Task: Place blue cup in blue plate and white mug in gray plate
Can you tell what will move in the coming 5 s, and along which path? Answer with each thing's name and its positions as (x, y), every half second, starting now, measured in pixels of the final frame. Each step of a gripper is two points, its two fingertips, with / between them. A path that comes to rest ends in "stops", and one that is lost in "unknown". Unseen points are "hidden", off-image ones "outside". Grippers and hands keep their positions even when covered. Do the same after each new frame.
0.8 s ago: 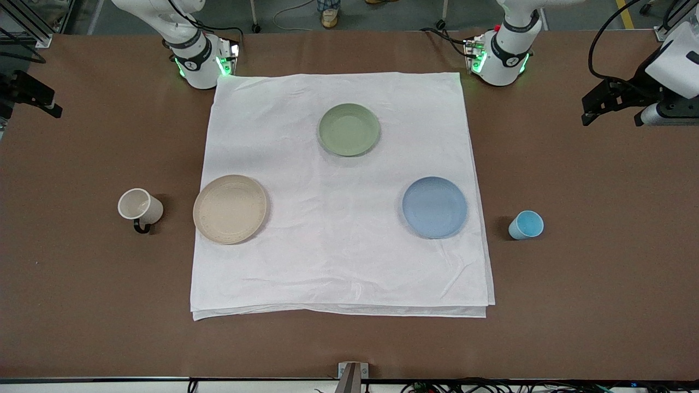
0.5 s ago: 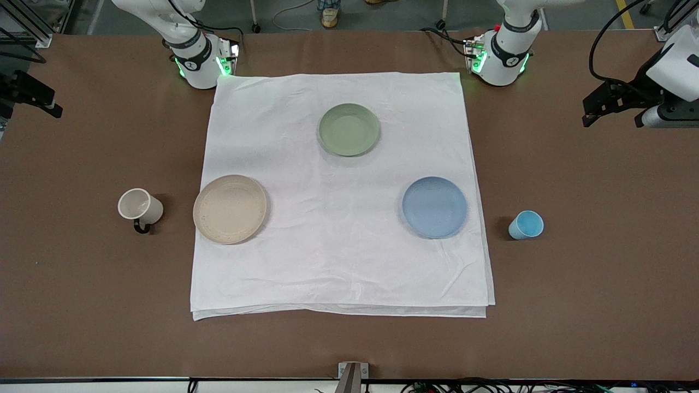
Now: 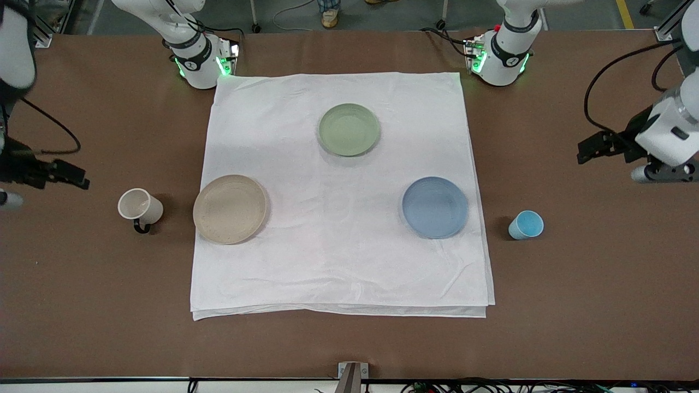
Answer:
white mug with black handle: (140, 209) (140, 208) (148, 204) (156, 200) (193, 196) (222, 196) stops
blue cup: (526, 225) (526, 225) (525, 225) (523, 225) (495, 215) (448, 202) (431, 200) stops
robot's left gripper: (580, 161)/(623, 160) (543, 209)/(578, 207) (526, 220)/(551, 219) (530, 223)/(537, 222) (512, 217)/(513, 217) (446, 197)/(447, 197) (438, 202)/(447, 201) (471, 211)/(504, 202) (564, 183)/(611, 178) (596, 131)/(647, 128) (592, 117)/(641, 115)
robot's right gripper: (47, 186)/(87, 186) (102, 229)/(133, 231) (129, 224)/(149, 226) (142, 222)/(148, 222) (188, 212)/(193, 214) (215, 214)/(224, 216) (190, 201)/(219, 205) (102, 167)/(141, 166) (30, 153)/(74, 153) (33, 154)/(77, 154) (32, 133)/(76, 132)

